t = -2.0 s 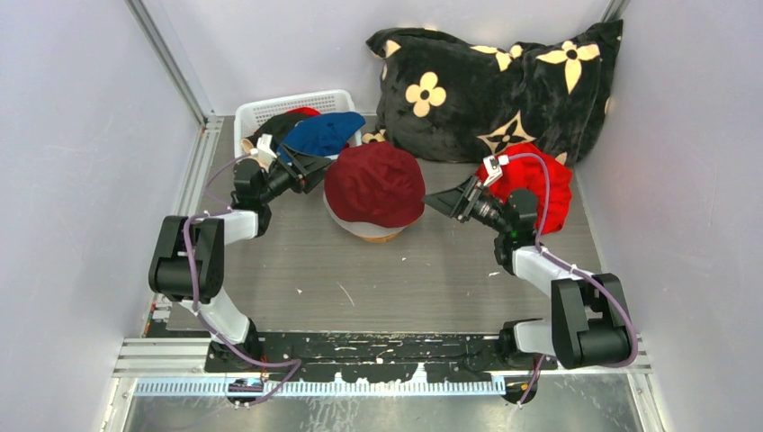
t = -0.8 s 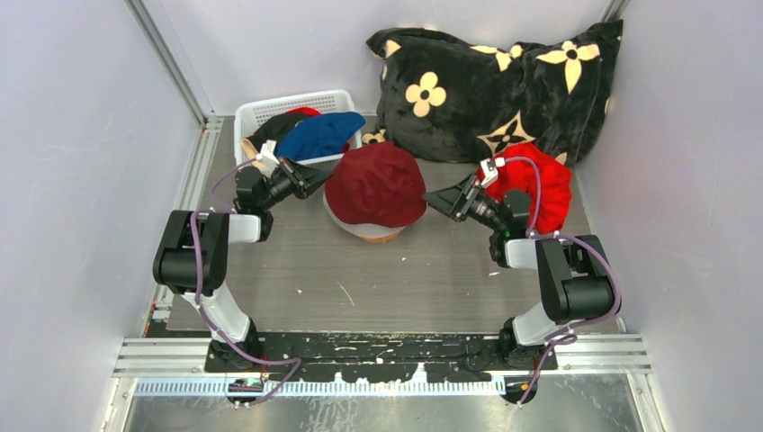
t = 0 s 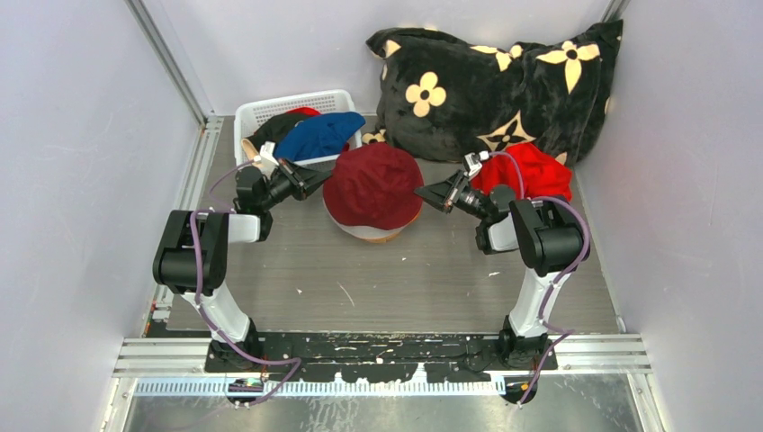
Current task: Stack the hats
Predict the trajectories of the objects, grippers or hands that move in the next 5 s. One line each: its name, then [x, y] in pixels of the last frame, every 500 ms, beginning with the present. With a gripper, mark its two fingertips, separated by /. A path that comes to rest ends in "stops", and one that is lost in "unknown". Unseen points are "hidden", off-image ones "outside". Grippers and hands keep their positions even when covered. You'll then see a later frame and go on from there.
blue bucket hat: [318, 136] [317, 137] [317, 137] [317, 137] [317, 137] [317, 137] [317, 137] [318, 137] [317, 129] [310, 76] [319, 101]
robot's left gripper: [329, 173]/[329, 173] [328, 182]/[328, 181] [325, 182]/[325, 181] [286, 165]/[296, 154] [299, 150]/[313, 142] [309, 145]/[324, 139] [304, 140]/[319, 134] [314, 137]/[329, 131] [327, 133]/[328, 133] [301, 29]/[302, 29] [302, 58]/[303, 58]
robot's right gripper: [413, 191]/[413, 191] [413, 196]/[413, 196] [414, 194]/[415, 198] [437, 168]/[447, 174] [440, 163]/[455, 170] [440, 166]/[456, 172] [439, 167]/[455, 174] [439, 166]/[455, 173] [439, 166]/[455, 172] [441, 163]/[456, 168] [444, 166]/[460, 167]

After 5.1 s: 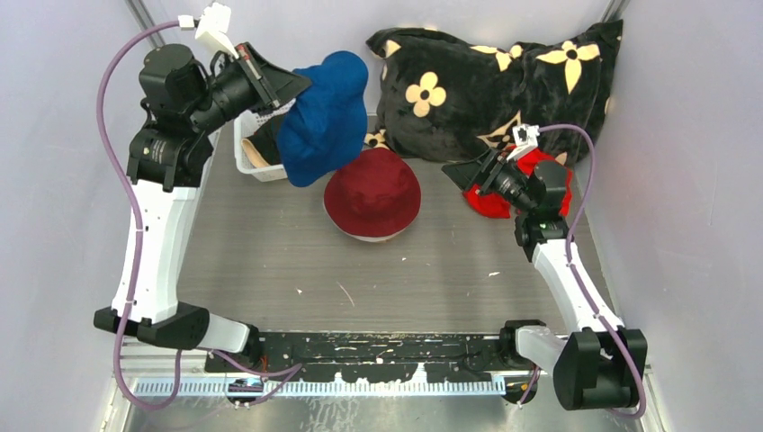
blue bucket hat: [323, 119] [351, 125] [356, 129] [349, 120] [340, 116] [348, 137] [357, 158] [371, 174] [375, 182] stops
robot's left gripper: [309, 79]/[309, 79] [341, 91]/[342, 91] [353, 92]/[354, 92] [343, 78]/[344, 78] [317, 80]/[318, 79] [319, 101]/[320, 101] [344, 120]/[345, 120] [349, 135]/[360, 134] [309, 141]/[331, 139] [302, 175]/[320, 168] [315, 173]/[323, 162]
robot's right gripper: [444, 166]/[459, 166] [408, 165]/[417, 158] [381, 148]/[390, 144] [381, 142]/[381, 142] [347, 130]/[347, 130] [349, 152]/[349, 152] [391, 155]/[391, 155] [415, 181]/[415, 181] [427, 191]/[427, 192] [414, 202]/[414, 202] [412, 205]/[412, 205]

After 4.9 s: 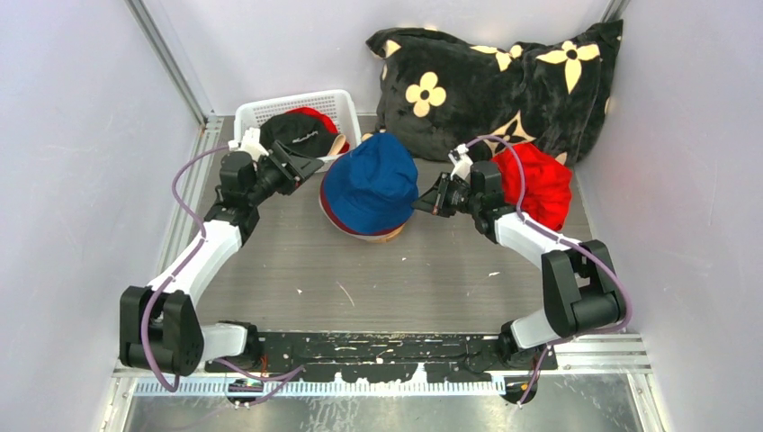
black bucket hat: [292, 138] [292, 138] [292, 138] [292, 138] [292, 138] [292, 138] [292, 138] [292, 138] [292, 138] [298, 135] [305, 126]
robot's left gripper: [312, 172]/[321, 161] [325, 177]/[331, 166] [323, 183]/[329, 171] [328, 186]/[333, 175] [332, 179]/[332, 179] [326, 188]/[326, 187] [317, 193]/[319, 186] [279, 134]/[290, 123] [287, 140]/[301, 134] [292, 130]/[306, 125] [301, 122]/[302, 122]
robot's right gripper: [412, 205]/[412, 205] [412, 205]/[412, 205] [412, 205]/[412, 205] [412, 205]/[412, 205] [412, 205]/[412, 205] [411, 203]/[411, 203] [413, 196]/[431, 199] [432, 160]/[456, 164] [427, 162]/[450, 165] stops

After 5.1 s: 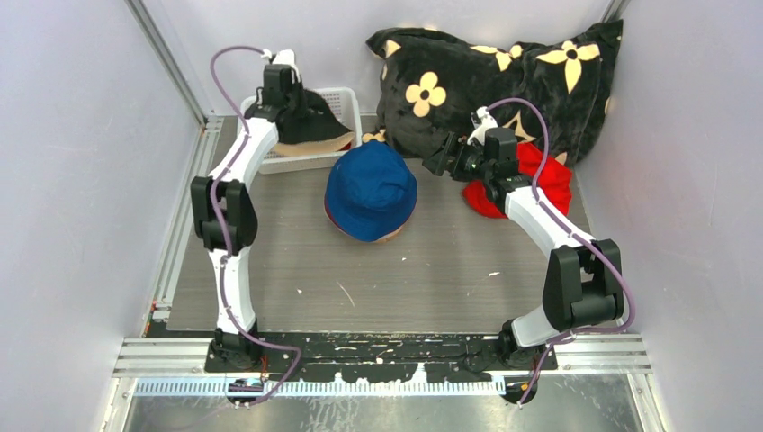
black bucket hat: [306, 124] [317, 91] [358, 109] [373, 136] [373, 160] [373, 183] stops
robot's left gripper: [304, 104]/[304, 104] [304, 54]/[305, 54] [349, 85]/[350, 85] [361, 139]/[362, 140] [354, 169]/[355, 169] [357, 176]/[361, 178] [309, 160]/[342, 165] [298, 173]/[316, 162] [318, 178]/[326, 166] [326, 168]/[327, 168] [321, 175]/[322, 174]
robot's right gripper: [423, 163]/[444, 166] [427, 163]/[448, 166] [430, 166]/[452, 167] [435, 166]/[457, 167] [438, 174]/[460, 174] [438, 175]/[460, 175] [432, 179]/[453, 180] [436, 175]/[451, 177] [433, 189]/[446, 192] [434, 190]/[446, 193] [431, 193]/[440, 198]

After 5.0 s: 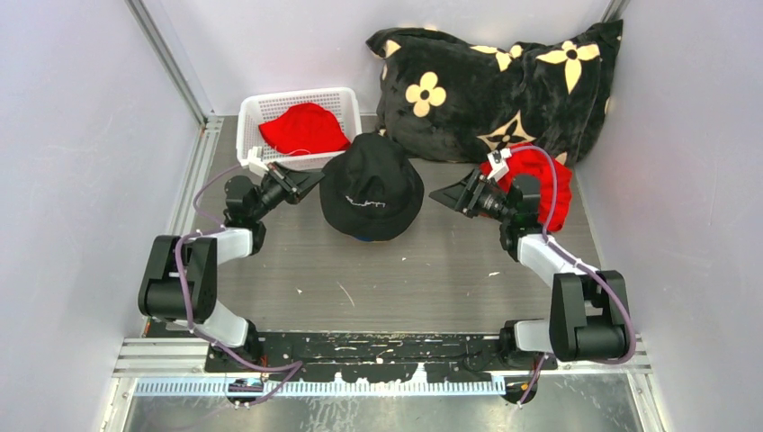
bright red bucket hat: [303, 130] [303, 130] [303, 130] [303, 130] [303, 130] [303, 130] [303, 130] [303, 130] [303, 130] [304, 130] [307, 108]
robot's left gripper: [321, 174]/[321, 174] [324, 178]/[324, 178] [324, 177]/[324, 177] [324, 178]/[324, 177] [326, 181]/[326, 180] [325, 178]/[326, 177] [287, 147]/[296, 137] [287, 114]/[300, 107] [298, 113]/[314, 110] [305, 118]/[310, 117] [306, 101]/[306, 101]
robot's right gripper: [431, 194]/[441, 198] [420, 196]/[427, 200] [418, 190]/[419, 192] [418, 192]/[418, 192] [418, 196]/[418, 196] [418, 196]/[418, 196] [439, 169]/[456, 176] [444, 155]/[463, 160] [442, 160]/[460, 166] stops

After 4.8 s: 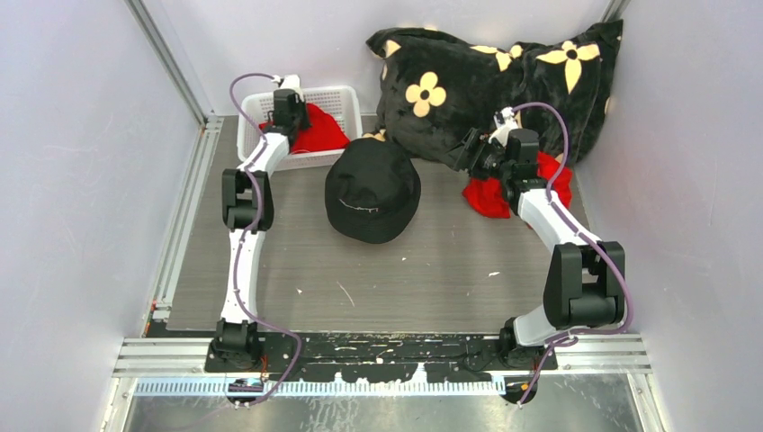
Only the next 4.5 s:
bright red bucket hat: [305, 129] [310, 61] [347, 90] [361, 140] [365, 163] [370, 175] stops
robot's left gripper: [306, 116]/[307, 116] [299, 28]/[300, 27] [328, 37]/[329, 37] [359, 99]/[360, 99] [349, 139]/[349, 139] [356, 153]/[358, 153] [315, 169]/[343, 167] [295, 177]/[312, 164] [312, 164]/[318, 154] [323, 167]/[325, 158]
robot's right gripper: [439, 157]/[457, 164] [441, 165]/[460, 169] [447, 172]/[466, 171] [449, 183]/[468, 181] [450, 185]/[469, 183] [448, 185]/[466, 184] [441, 182]/[455, 182] [433, 181]/[441, 181] [430, 182]/[435, 185] [429, 181]/[433, 184]

